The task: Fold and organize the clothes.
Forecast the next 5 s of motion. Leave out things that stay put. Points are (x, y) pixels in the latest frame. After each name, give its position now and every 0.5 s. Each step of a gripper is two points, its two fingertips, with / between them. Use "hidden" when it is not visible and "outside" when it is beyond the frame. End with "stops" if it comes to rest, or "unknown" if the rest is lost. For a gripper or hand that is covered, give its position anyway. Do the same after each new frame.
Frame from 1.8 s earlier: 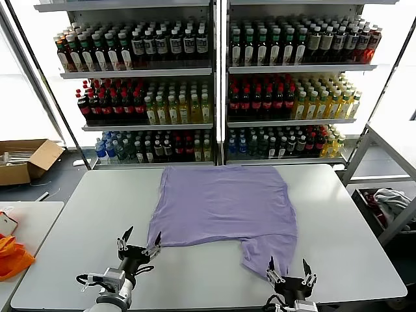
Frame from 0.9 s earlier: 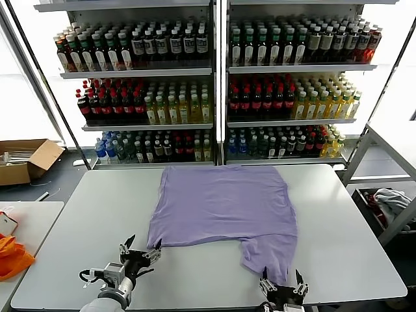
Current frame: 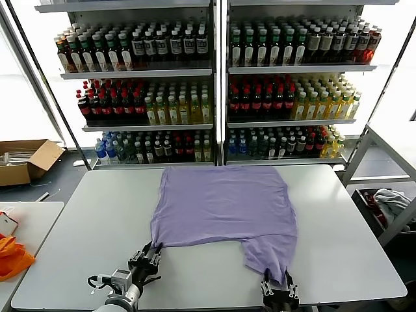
purple T-shirt: (229, 209) (229, 209) (228, 205) (226, 197) stops
robot's left gripper: (153, 244)/(163, 246) (160, 247)/(161, 247) (158, 231)/(159, 231) (161, 207)/(162, 207) (164, 193)/(165, 193) (164, 193)/(170, 194) (152, 196)/(171, 198) (147, 201)/(170, 204) (147, 203)/(169, 206) (153, 207)/(169, 209) (161, 212)/(164, 212)
robot's right gripper: (283, 277)/(268, 276) (280, 267)/(278, 267) (287, 238)/(285, 237) (283, 204)/(281, 204) (275, 191)/(273, 191) (274, 191)/(263, 190) (294, 200)/(270, 196) (303, 212)/(278, 207) (304, 218)/(279, 214) (295, 222)/(284, 220) (288, 224)/(286, 224)

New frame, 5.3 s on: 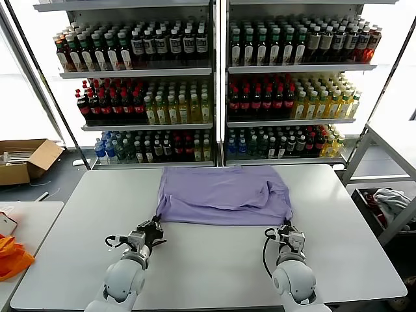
purple T-shirt: (225, 196) (223, 207) (222, 216) (221, 226) (220, 236) stops
robot's left gripper: (160, 213)/(161, 213) (147, 220)/(148, 220) (137, 252)/(139, 252) (140, 260)/(151, 262) (134, 233)/(162, 240) (142, 201)/(167, 209) (149, 188)/(170, 194) (144, 191)/(165, 196) (142, 196)/(163, 200) (145, 202)/(163, 205) (155, 207)/(160, 208)
robot's right gripper: (286, 226)/(285, 225) (294, 243)/(292, 242) (303, 266)/(298, 266) (315, 267)/(291, 264) (303, 224)/(273, 224) (277, 186)/(254, 191) (275, 170)/(253, 174) (269, 175)/(249, 178) (265, 181)/(245, 184) (261, 188)/(247, 189) (258, 191)/(256, 192)

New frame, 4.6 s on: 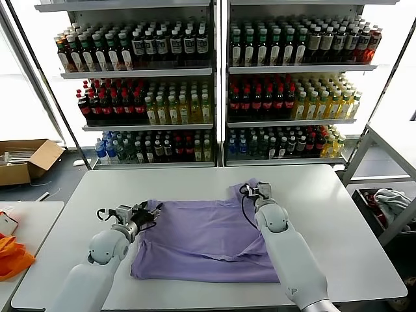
purple T-shirt: (220, 237) (219, 238) (219, 238) (218, 237) (215, 246) (214, 252) stops
robot's left gripper: (148, 203)/(163, 206) (156, 207)/(159, 208) (155, 201)/(156, 201) (152, 196)/(153, 196) (151, 210)/(152, 211) (153, 229)/(154, 229) (153, 236)/(155, 237) (143, 229)/(157, 233) (131, 235)/(158, 239) (128, 244)/(155, 244) (140, 247)/(153, 246)
robot's right gripper: (260, 189)/(249, 190) (258, 191)/(257, 192) (258, 178)/(257, 178) (263, 178)/(261, 178) (269, 204)/(267, 204) (277, 230)/(275, 230) (277, 243)/(275, 243) (289, 242)/(275, 242) (301, 224)/(271, 223) (298, 223)/(268, 221) (298, 220)/(267, 218)

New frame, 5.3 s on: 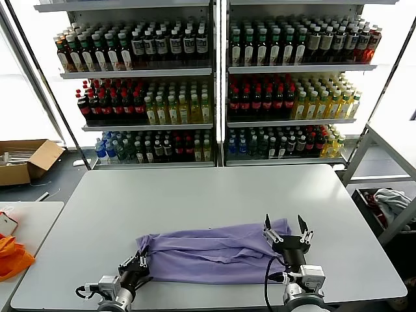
purple T-shirt: (216, 254) (202, 251) (127, 241) (146, 244) (153, 245) (157, 245) (159, 245) stops
robot's left gripper: (146, 247)/(149, 247) (126, 233)/(127, 233) (58, 210)/(61, 210) (96, 219)/(98, 219) (146, 227)/(148, 227) (170, 223)/(172, 223) (182, 227)/(188, 229) (182, 220)/(202, 220) (126, 217)/(151, 216) (110, 226)/(135, 226) (116, 234)/(140, 232)
robot's right gripper: (297, 217)/(267, 216) (293, 214)/(264, 213) (293, 213)/(264, 212) (293, 216)/(263, 215) (296, 222)/(266, 220) (295, 228)/(265, 226) (293, 232)/(263, 230) (287, 229)/(258, 228) (281, 224)/(252, 223) (280, 225)/(252, 225) (280, 227)/(252, 227)

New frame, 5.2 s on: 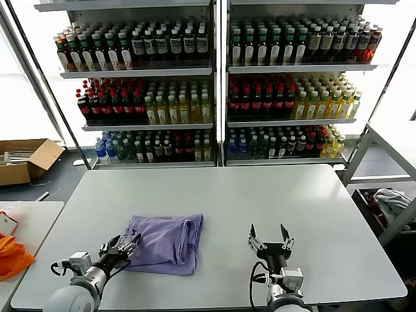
purple T-shirt: (161, 245) (164, 245) (144, 240) (74, 221) (92, 217) (144, 226) (171, 231) (176, 232) (176, 232) (178, 232) (196, 229)
robot's left gripper: (121, 235)/(142, 234) (134, 238)/(141, 237) (123, 232)/(125, 232) (49, 198)/(51, 198) (83, 197)/(86, 197) (171, 217)/(173, 218) (198, 208)/(210, 209) (163, 204)/(188, 204) (140, 208)/(166, 208) (135, 210)/(161, 209) (134, 212)/(161, 210)
robot's right gripper: (280, 227)/(252, 226) (280, 226)/(252, 226) (280, 224)/(252, 223) (278, 220)/(249, 219) (281, 224)/(253, 224) (284, 232)/(255, 231) (279, 233)/(251, 231) (247, 235)/(222, 229) (222, 234)/(204, 229) (208, 234)/(203, 233) (228, 225)/(226, 225)

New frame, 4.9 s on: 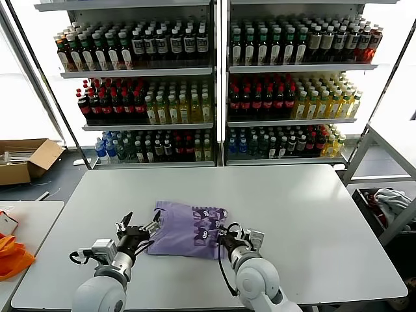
purple T-shirt: (187, 231) (228, 221) (234, 219) stops
robot's left gripper: (134, 212)/(160, 210) (139, 212)/(165, 211) (142, 215)/(168, 213) (144, 219)/(170, 216) (148, 224)/(174, 221) (147, 226)/(174, 224) (146, 227)/(172, 225) (142, 230)/(169, 228) (141, 232)/(168, 230) (140, 230)/(168, 228) (135, 219)/(163, 218)
robot's right gripper: (220, 229)/(218, 229) (260, 216)/(258, 216) (276, 204)/(261, 204) (271, 218)/(247, 215) (268, 226)/(244, 221) (269, 234)/(246, 229) (270, 225)/(246, 221) (257, 201)/(233, 201) (246, 205)/(224, 207) (250, 201)/(226, 203) (278, 193)/(252, 196)

